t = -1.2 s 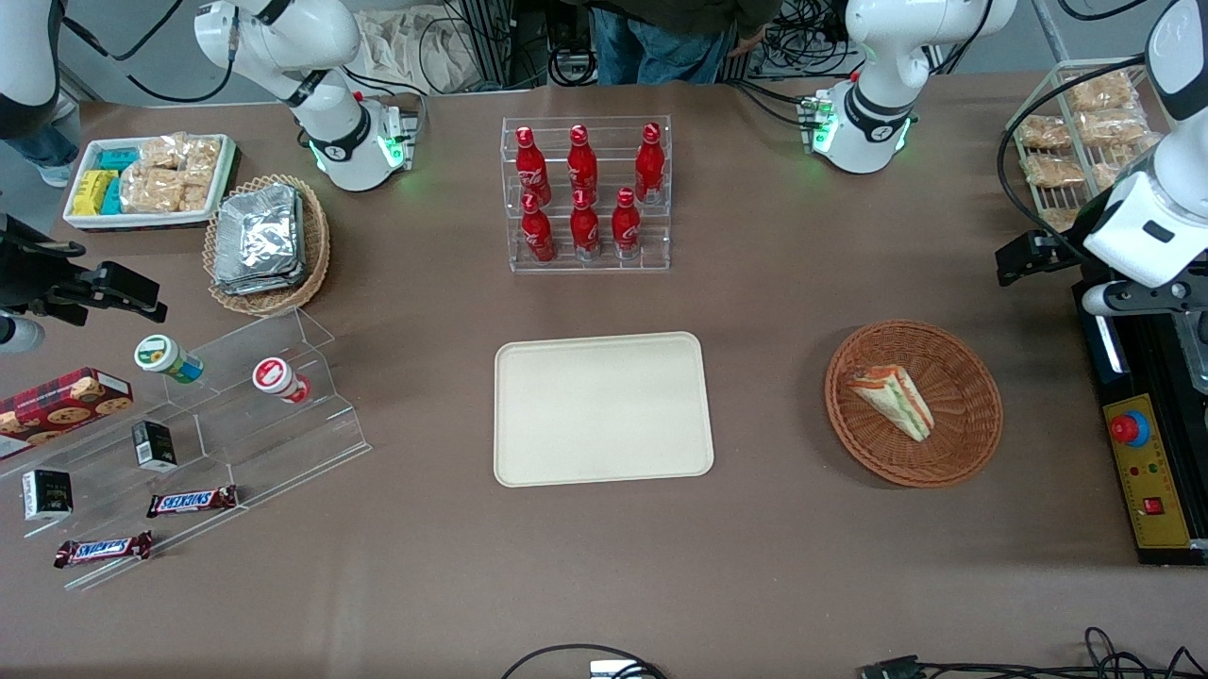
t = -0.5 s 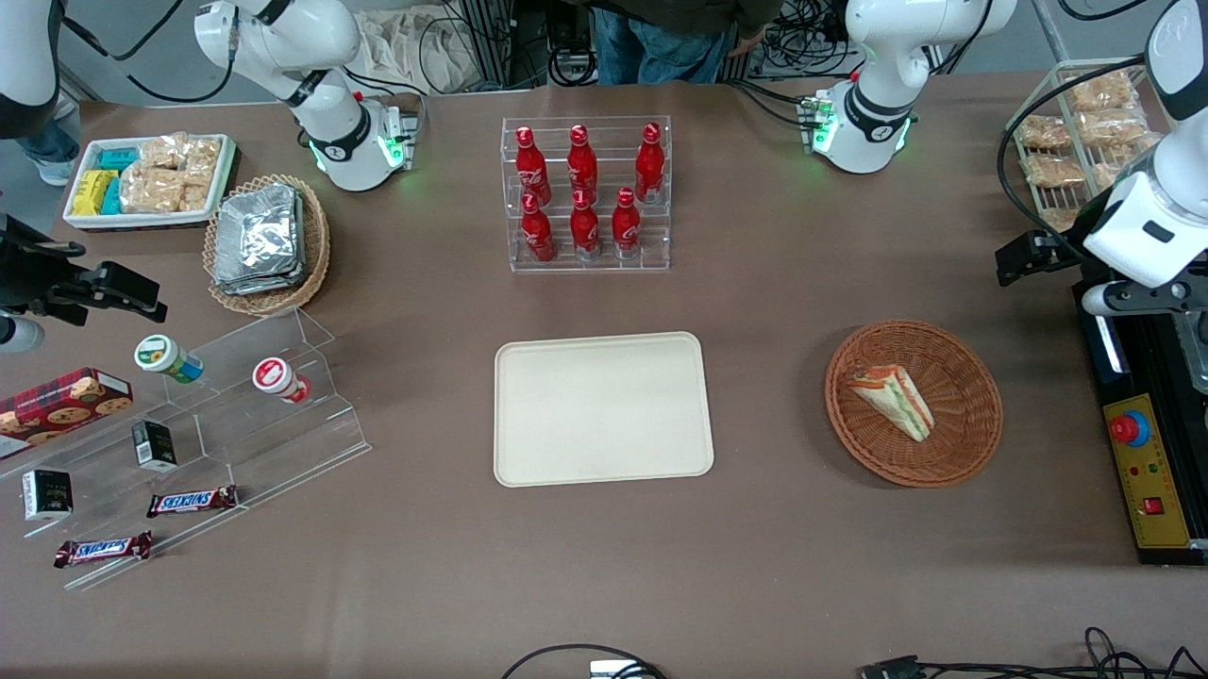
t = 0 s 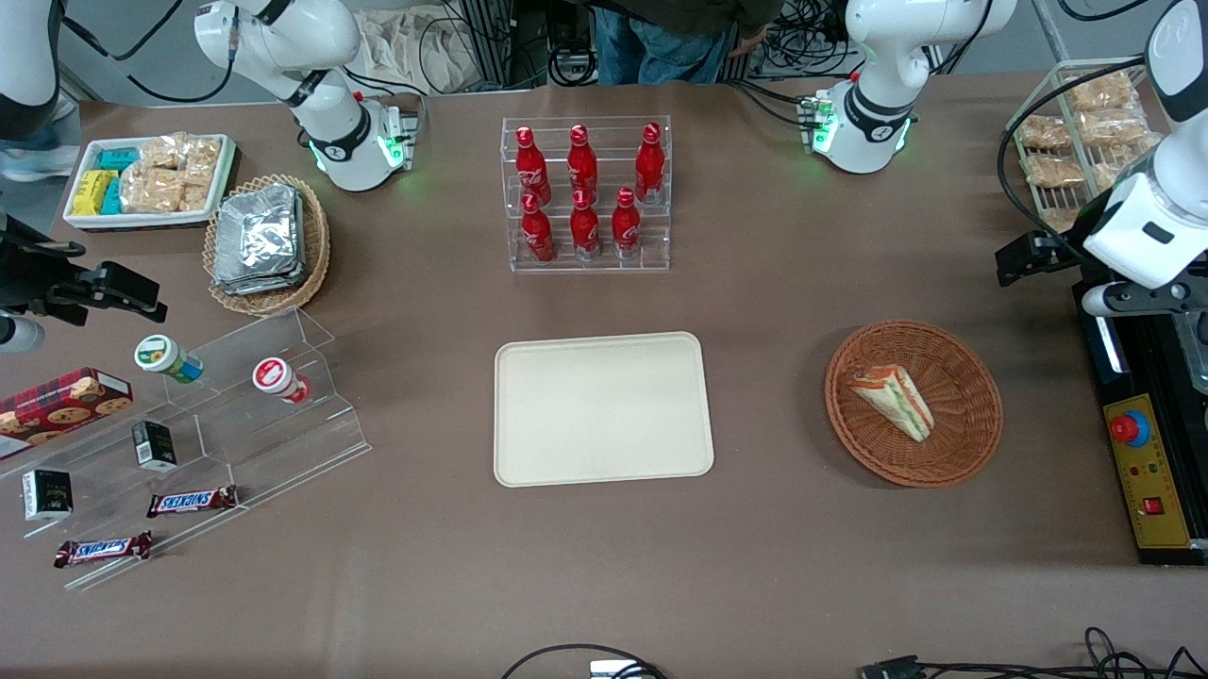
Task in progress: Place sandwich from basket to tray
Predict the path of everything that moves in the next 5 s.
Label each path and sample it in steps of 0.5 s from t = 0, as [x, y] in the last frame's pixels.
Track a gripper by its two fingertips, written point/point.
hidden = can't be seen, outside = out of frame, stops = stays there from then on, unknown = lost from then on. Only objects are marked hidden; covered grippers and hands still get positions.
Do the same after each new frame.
triangular sandwich: [895, 400] [895, 400] [895, 400] [900, 398] [908, 395] [916, 392] [878, 381] [809, 366] [742, 366] [691, 386] [680, 392]
gripper: [1004, 279]/[1081, 273] [978, 331]/[1046, 323] [936, 387]/[988, 365] [896, 414]/[937, 385] [882, 412]/[919, 385] [900, 403]/[910, 395] [925, 386]/[936, 383] [809, 367]/[820, 367] [723, 383]/[733, 383] [685, 393]/[694, 393] [669, 395]/[689, 396]

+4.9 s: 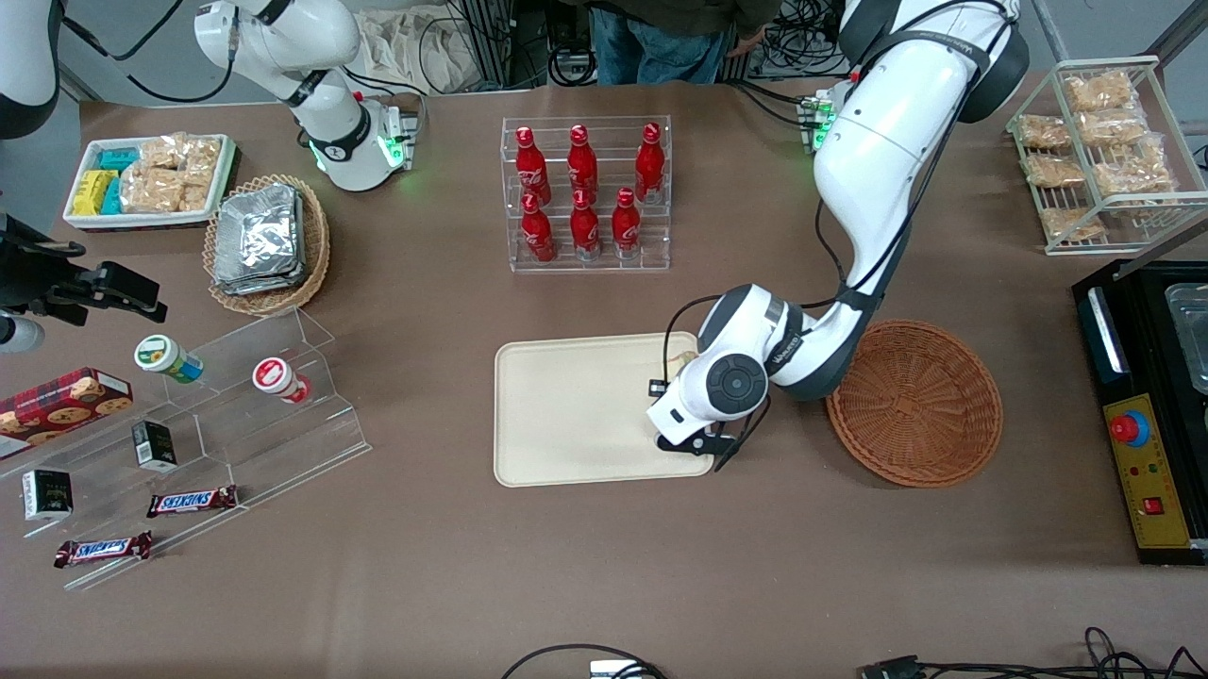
gripper: [675, 392]/[687, 393] [654, 406]/[701, 409] [749, 410]/[809, 405] [937, 321]/[1008, 318] [1006, 258]/[1082, 255] [993, 250]/[1067, 247] [992, 248]/[1067, 245] [993, 255]/[1068, 250] [1007, 267]/[1081, 261] stops

